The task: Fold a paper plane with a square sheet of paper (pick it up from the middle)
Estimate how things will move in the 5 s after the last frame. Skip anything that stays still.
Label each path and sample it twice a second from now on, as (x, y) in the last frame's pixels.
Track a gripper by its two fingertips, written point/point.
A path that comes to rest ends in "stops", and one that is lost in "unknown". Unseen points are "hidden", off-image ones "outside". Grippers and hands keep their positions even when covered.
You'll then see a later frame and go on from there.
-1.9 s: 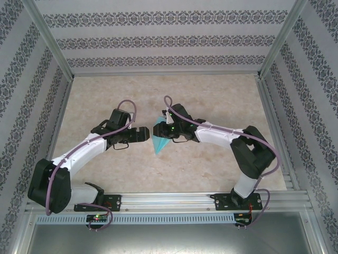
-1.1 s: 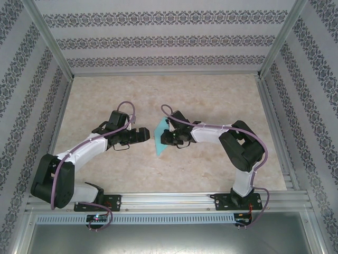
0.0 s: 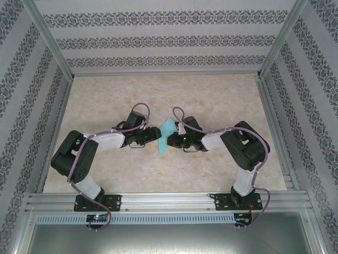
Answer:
light blue folded paper: (167, 135) (168, 135) (170, 134) (171, 135) (172, 135) stops
robot's left gripper: (152, 139)/(160, 136) (159, 136)/(164, 134) (158, 134)/(163, 132) (160, 135)/(165, 133) (164, 134)/(165, 134) (165, 135)/(166, 134) (171, 137)/(172, 136) (173, 137)/(174, 136) (172, 137)/(175, 136) (166, 137)/(172, 136) (165, 140)/(168, 140)
robot's right gripper: (167, 142)/(167, 142) (168, 142)/(168, 142) (169, 142)/(169, 142) (170, 142)/(170, 142) (172, 142)/(172, 142) (174, 143)/(174, 144) stops

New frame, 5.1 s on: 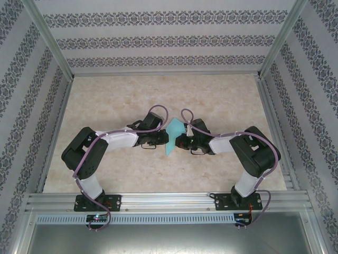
robot's left gripper: (166, 140)/(168, 140) (169, 142)/(170, 142) (174, 143)/(174, 143) (174, 144)/(174, 144) (174, 144)/(174, 144) (174, 144)/(175, 144) (174, 144)/(175, 144) (175, 145)/(178, 146) (170, 146)/(175, 147) (171, 150)/(174, 151) (175, 146)/(178, 147)
robot's right gripper: (176, 143)/(176, 143) (176, 143)/(176, 143) (176, 143)/(176, 143) (177, 143)/(177, 143) (177, 138)/(178, 138) (177, 138)/(179, 139) (176, 137)/(179, 138) (177, 138)/(178, 138) (179, 139)/(180, 139) (182, 140)/(182, 140) (182, 141)/(182, 141)

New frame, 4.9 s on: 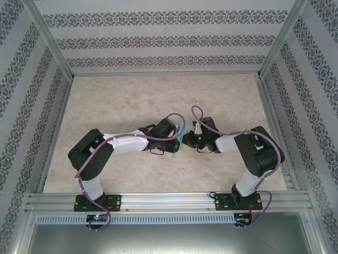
robot's left gripper: (174, 146)/(178, 148) (175, 147)/(177, 148) (174, 147)/(176, 148) (173, 147)/(176, 149) (172, 147)/(177, 149) (170, 153)/(174, 155) (171, 153)/(172, 154) (171, 154)/(172, 154) (169, 152)/(173, 155) (173, 151)/(177, 155) (174, 148)/(175, 149)

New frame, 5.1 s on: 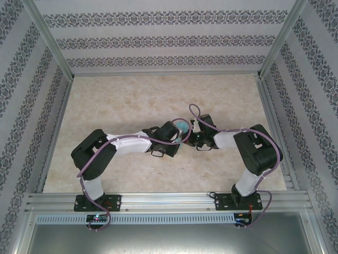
light blue folded paper: (180, 137) (180, 137) (179, 137) (179, 136) (179, 135) (177, 135) (175, 134) (172, 134) (170, 133) stops
robot's left gripper: (175, 149)/(176, 150) (175, 151)/(176, 151) (175, 151)/(176, 151) (175, 151)/(176, 151) (175, 150)/(176, 150) (175, 150)/(176, 150) (173, 149)/(174, 149) (171, 147)/(172, 148) (168, 147)/(171, 148) (164, 140)/(167, 140) (168, 131)/(170, 131)
robot's right gripper: (181, 140)/(181, 140) (181, 140)/(181, 140) (181, 140)/(181, 140) (184, 136)/(186, 137) (183, 134)/(184, 135) (178, 135)/(179, 135) (175, 133)/(176, 133) (172, 132)/(172, 133) stops

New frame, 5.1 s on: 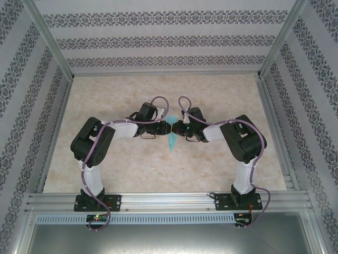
robot's left gripper: (169, 130)/(171, 130) (163, 120)/(165, 120) (162, 122)/(167, 122) (162, 125)/(168, 125) (163, 126)/(168, 126) (163, 126)/(168, 126) (163, 126)/(169, 126) (164, 126)/(169, 126) (166, 125)/(170, 125) stops
robot's right gripper: (172, 130)/(172, 130) (171, 131)/(171, 131) (171, 135)/(171, 135) (171, 135)/(172, 135) (177, 137)/(180, 137) (175, 137)/(176, 138) (173, 135)/(173, 135) stops

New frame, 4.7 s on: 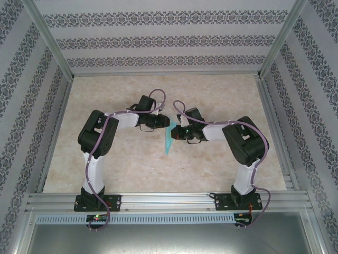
robot's right gripper: (172, 135)/(172, 135) (172, 135)/(172, 135) (172, 135)/(172, 135) (172, 135)/(172, 135) (174, 134)/(176, 134) (166, 138)/(166, 138) (165, 142)/(165, 142) (164, 143)/(164, 143) (164, 147)/(164, 147) stops

